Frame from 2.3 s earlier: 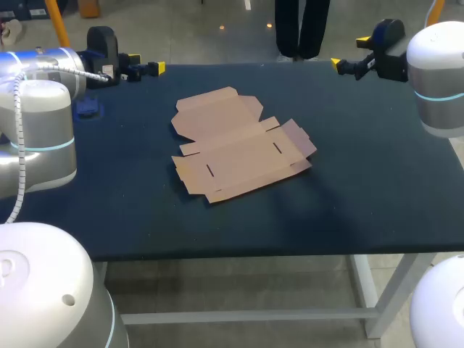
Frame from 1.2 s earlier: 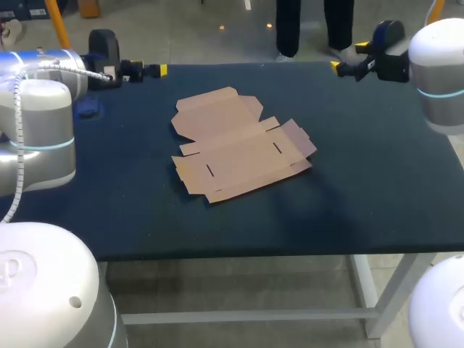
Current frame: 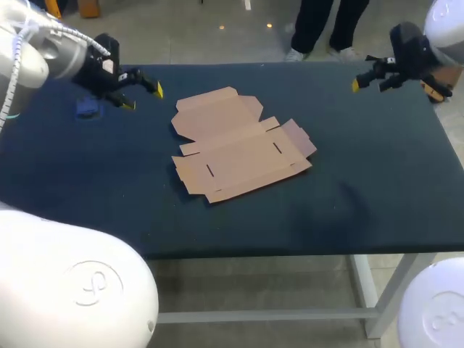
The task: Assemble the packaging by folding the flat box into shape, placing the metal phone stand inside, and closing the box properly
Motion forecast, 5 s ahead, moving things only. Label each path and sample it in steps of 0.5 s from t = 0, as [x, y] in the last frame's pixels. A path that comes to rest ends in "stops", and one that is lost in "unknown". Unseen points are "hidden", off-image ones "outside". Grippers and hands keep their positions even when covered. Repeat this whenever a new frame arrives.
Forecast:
flat brown cardboard box: [237, 146] [237, 146] [237, 146] [237, 146] [237, 146] [237, 146] [237, 146] [238, 147] [240, 150] [238, 154] [236, 157]
robot's left gripper: [143, 97] [146, 96] [152, 107] [152, 121] [150, 126] [150, 129] [149, 131] [149, 133] [149, 135] stops
robot's right gripper: [371, 87] [369, 87] [368, 93] [354, 107] [337, 116] [323, 126] [307, 133] [301, 138] [306, 138] [303, 149] [306, 155]

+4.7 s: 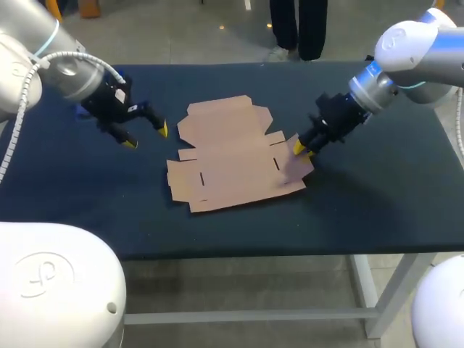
flat brown cardboard box: [236, 156] [236, 157] [235, 157] [234, 157] [233, 159] [228, 162] [226, 165] [225, 167] stops
robot's right gripper: [302, 153] [310, 150] [304, 146] [299, 150] [299, 149] [296, 157] [293, 163] [294, 167] [293, 169] [300, 164] [323, 139]

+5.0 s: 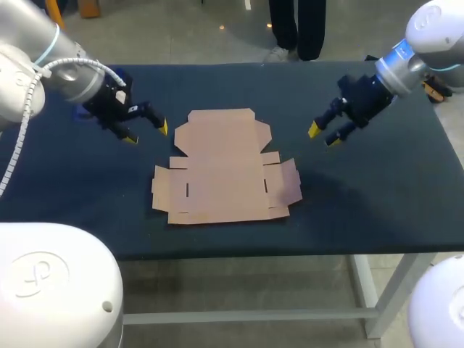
robot's left gripper: [147, 133] [145, 132] [138, 135] [139, 138] [143, 139] [150, 149] [151, 151] [155, 151] [159, 155] [160, 159] [161, 161]
robot's right gripper: [323, 139] [333, 121] [332, 123] [328, 128] [324, 132] [311, 141] [302, 144] [300, 146] [293, 148] [287, 152] [285, 156]

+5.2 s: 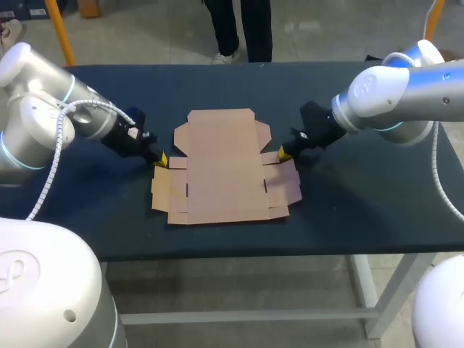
robot's left gripper: [161, 161] [160, 163] [163, 163] [165, 162] [167, 162] [168, 162] [169, 162] [172, 158] [177, 159] [179, 158] [181, 158]
robot's right gripper: [283, 156] [283, 156] [281, 156] [280, 155] [280, 156] [277, 156] [275, 156] [274, 156] [270, 155] [268, 153] [264, 152]

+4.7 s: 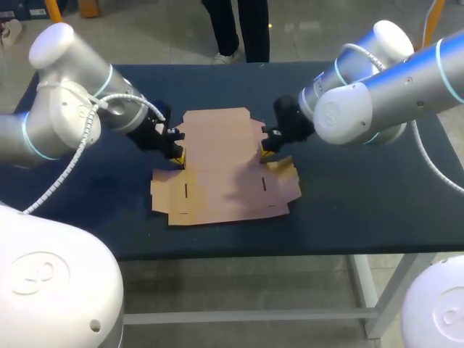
robot's left gripper: [179, 158] [182, 158] [184, 157] [186, 157] [188, 159] [189, 160] [186, 156] [178, 152] [172, 150] [167, 154] [164, 168]
robot's right gripper: [266, 152] [262, 152] [260, 153] [258, 154] [256, 156] [255, 159] [257, 154] [270, 150] [281, 143] [296, 146] [307, 163]

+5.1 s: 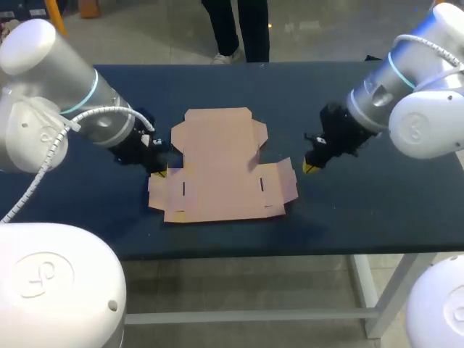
robot's left gripper: [163, 171] [157, 188] [153, 206] [146, 217] [148, 224] [153, 223] [156, 222] [157, 224] [158, 224] [159, 223] [162, 221]
robot's right gripper: [309, 167] [311, 184] [309, 199] [309, 210] [302, 215] [296, 216] [293, 215] [292, 214] [291, 213] [290, 210] [288, 209]

